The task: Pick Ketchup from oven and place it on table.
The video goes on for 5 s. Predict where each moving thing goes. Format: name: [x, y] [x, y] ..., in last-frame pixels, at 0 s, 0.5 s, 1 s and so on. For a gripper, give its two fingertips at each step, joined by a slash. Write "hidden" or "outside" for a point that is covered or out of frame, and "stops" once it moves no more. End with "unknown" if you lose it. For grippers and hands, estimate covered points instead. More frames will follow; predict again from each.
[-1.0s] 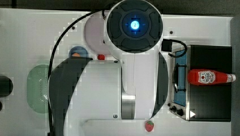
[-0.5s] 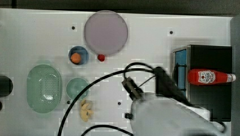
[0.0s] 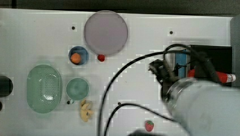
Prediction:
red ketchup bottle: [210, 77] [210, 77] [210, 77] [209, 77] [209, 76] [213, 72] [217, 68] hidden [104, 30] [118, 48] [130, 67]
gripper: [170, 97]/[156, 70] [198, 88]/[193, 65] [213, 90]/[211, 69] [217, 86]/[218, 67] [204, 84]/[205, 67] [210, 81]/[211, 66] [217, 76]/[216, 61] [175, 60]/[166, 41] [110, 62]/[97, 50] [118, 75]/[107, 64] [129, 88]/[122, 79]

